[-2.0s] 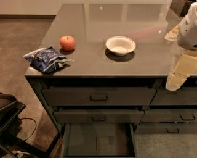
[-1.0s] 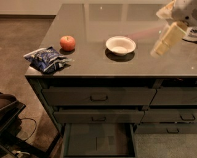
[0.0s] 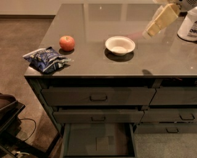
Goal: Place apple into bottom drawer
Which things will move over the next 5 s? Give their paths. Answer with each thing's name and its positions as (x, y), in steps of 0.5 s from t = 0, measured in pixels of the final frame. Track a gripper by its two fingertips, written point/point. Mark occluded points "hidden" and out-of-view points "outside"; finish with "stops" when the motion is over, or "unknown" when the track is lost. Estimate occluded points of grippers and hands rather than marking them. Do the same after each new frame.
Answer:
robot gripper: (145, 35)/(153, 0) (131, 31)/(144, 1) (111, 21)/(126, 0) (113, 21)/(129, 0) (104, 24)/(120, 1) (90, 30)/(104, 5) (76, 37)/(86, 12) (75, 38)/(84, 13) (74, 39)/(83, 15) (73, 40)/(82, 16) (62, 43)/(71, 21)

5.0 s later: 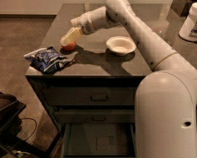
red apple: (68, 43) (68, 43) (68, 43) (68, 43) (68, 43) (67, 42) (66, 42) (67, 42) (67, 41) (73, 43) (76, 49)
robot gripper: (62, 43)/(71, 21) (62, 44)/(71, 22) (61, 47)/(70, 27) (61, 48)/(69, 28) (59, 50)/(68, 30) (59, 48)/(65, 32) (59, 45)/(62, 34) (59, 45)/(63, 34) (60, 45)/(63, 34) (64, 45)/(68, 34) (66, 51)/(71, 39)

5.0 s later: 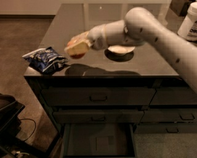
red apple: (76, 49) (74, 58) (74, 62) (75, 69) (79, 77) (82, 86) (92, 98) (99, 108) (100, 111) (101, 115) (101, 118)
robot gripper: (66, 51)/(71, 39) (64, 60)/(70, 48) (62, 64)/(71, 51) (62, 71)/(73, 57) (65, 80)/(78, 65) (68, 89)/(82, 74) (79, 100)/(92, 87) (87, 109)/(99, 98) (89, 112)/(100, 102) (90, 115)/(102, 105) (91, 118)/(103, 110)

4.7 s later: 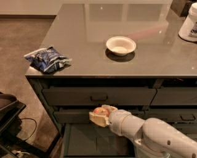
red apple: (101, 116) (100, 120) (100, 124) (99, 127) (100, 130) (101, 135) (101, 138) (101, 139) (101, 140) (102, 141) (102, 142)
robot gripper: (91, 115)/(102, 106) (91, 119)/(103, 112) (91, 122)/(103, 117) (91, 125)/(102, 120) (93, 128)/(103, 124) (95, 132)/(104, 128) (96, 134)/(104, 131) (96, 135)/(104, 133) (97, 135)/(104, 134) (98, 136)/(105, 135) (98, 136)/(105, 136)

